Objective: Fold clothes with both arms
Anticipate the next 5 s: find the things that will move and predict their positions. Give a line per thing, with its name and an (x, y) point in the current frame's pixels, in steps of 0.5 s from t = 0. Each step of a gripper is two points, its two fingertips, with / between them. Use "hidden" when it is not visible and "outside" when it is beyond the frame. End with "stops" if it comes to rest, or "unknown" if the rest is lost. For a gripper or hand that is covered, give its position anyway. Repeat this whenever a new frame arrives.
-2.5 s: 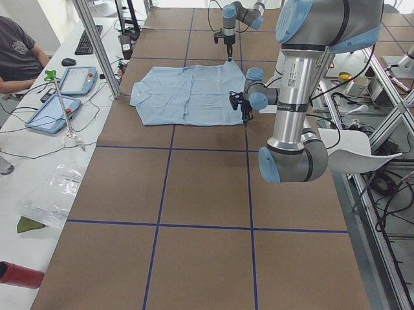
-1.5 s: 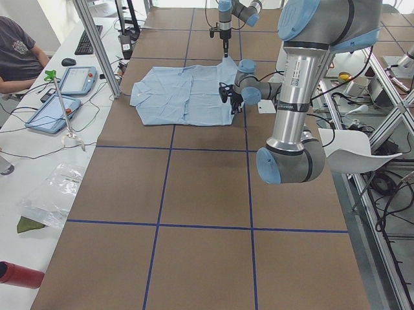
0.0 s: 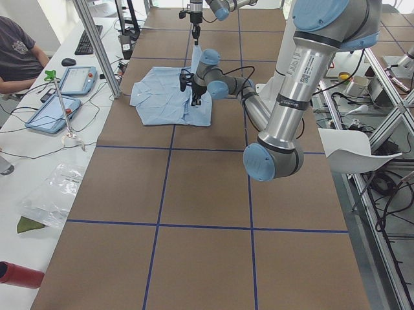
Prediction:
light blue shirt: (176, 94) (172, 93) (169, 93) (168, 93) stops
robot's left gripper: (193, 105)/(193, 105) (170, 104)/(170, 104) (159, 111)/(159, 111) (152, 115)/(152, 115) (148, 114)/(148, 114) (147, 117)/(147, 117) (146, 120)/(146, 120) (146, 121)/(146, 119) (146, 126)/(146, 114) (147, 125)/(148, 111) (147, 125)/(148, 111)
robot's right gripper: (196, 45)/(196, 45) (184, 42)/(184, 42) (172, 45)/(172, 45) (165, 48)/(165, 48) (161, 53)/(161, 53) (158, 55)/(158, 55) (159, 57)/(159, 57) (159, 62)/(161, 59) (169, 62)/(173, 56) (183, 64)/(185, 59) (187, 68)/(189, 63)

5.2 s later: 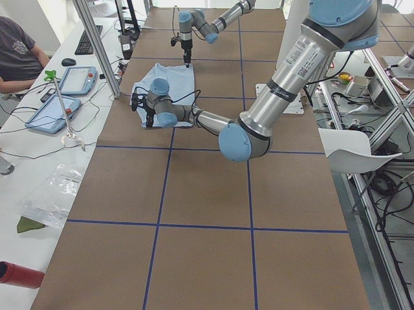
light blue shirt: (166, 96) (172, 90) (178, 85) (188, 80) (211, 76) (227, 73) (234, 74) stops
robot's left gripper: (147, 125)/(148, 111) (148, 126)/(148, 111) (148, 125)/(149, 110) (148, 125)/(149, 110) (150, 125)/(151, 111) (151, 126)/(152, 111) (153, 127)/(154, 112) (175, 112)/(173, 97) (207, 96)/(203, 82) (214, 97)/(209, 84) (217, 99)/(212, 88)
robot's right gripper: (188, 67)/(189, 64) (188, 66)/(188, 65) (194, 61)/(194, 61) (215, 48)/(215, 48) (247, 44)/(247, 44) (274, 45)/(274, 45) (273, 45)/(269, 45) (248, 40)/(245, 41) (231, 37)/(229, 37) stops

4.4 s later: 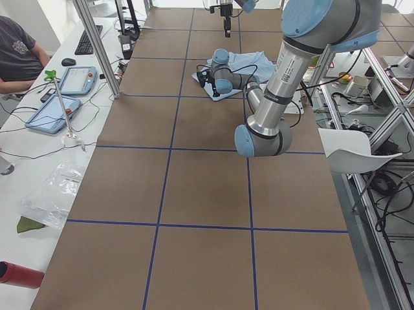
light blue shirt: (234, 74) (234, 74) (234, 74) (234, 74) (234, 73) (234, 73) (226, 78) (216, 85) (206, 89) (196, 93) (192, 95)
robot's left gripper: (214, 96)/(209, 83) (216, 99)/(211, 87) (217, 100)/(212, 89) (217, 101)/(213, 90) (218, 100)/(214, 92) (216, 94)/(216, 94) (202, 94)/(202, 94) (175, 101)/(175, 101) (153, 99)/(153, 99) (145, 101)/(145, 100) (147, 106)/(145, 95)
robot's right gripper: (228, 38)/(227, 37) (228, 38)/(226, 37) (227, 39)/(226, 38) (227, 39)/(226, 38) (226, 40)/(225, 39) (225, 39)/(224, 38) (224, 39)/(223, 38) (221, 38)/(220, 37) (217, 39)/(217, 38) (216, 39)/(215, 38) (214, 39)/(214, 38)

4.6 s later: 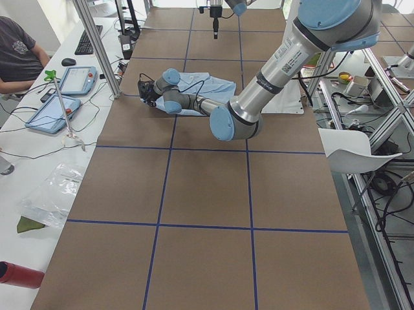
robot's left gripper: (145, 101)/(145, 101) (149, 108)/(147, 94) (160, 117)/(159, 102) (171, 114)/(169, 99) (174, 114)/(173, 98) (175, 114)/(173, 99) (175, 113)/(173, 98) stops
robot's right gripper: (215, 39)/(215, 38) (213, 40)/(213, 38) (213, 51)/(212, 47) (218, 72)/(215, 64) (221, 86)/(218, 77) (222, 91)/(219, 81) (222, 91)/(219, 82) (221, 87)/(218, 77) (222, 78)/(219, 68) (219, 74)/(216, 64) (210, 78)/(206, 68)

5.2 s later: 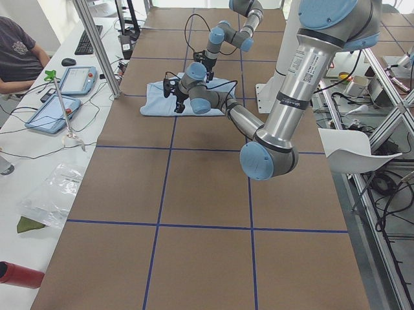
robot's left gripper: (175, 111)/(174, 96) (175, 111)/(174, 96) (176, 111)/(175, 96) (176, 110)/(175, 95) (183, 107)/(182, 92) (212, 102)/(207, 88) (232, 107)/(225, 95) (237, 113)/(230, 101) (239, 115)/(232, 102) (238, 114)/(232, 104) (236, 112)/(233, 105)
robot's right gripper: (207, 82)/(203, 72) (204, 87)/(200, 77) (200, 82)/(196, 73) (194, 69)/(190, 60) (195, 65)/(191, 56) (201, 60)/(198, 52) (203, 59)/(202, 52) stops

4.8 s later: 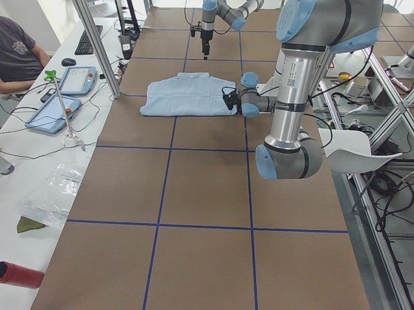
robot's left gripper: (237, 113)/(232, 104) (236, 111)/(232, 105) (237, 115)/(231, 104) (237, 116)/(231, 104) (235, 115)/(230, 106) (234, 114)/(231, 107) (232, 111)/(232, 110) (232, 107)/(232, 107) stops
robot's right gripper: (205, 60)/(203, 53) (205, 60)/(204, 53) (205, 60)/(204, 53) (206, 60)/(204, 53) (206, 60)/(204, 53) (206, 60)/(204, 53) (206, 60)/(204, 53) (208, 61)/(207, 55) (215, 67)/(217, 61) (225, 77)/(230, 71) (227, 83)/(233, 77)

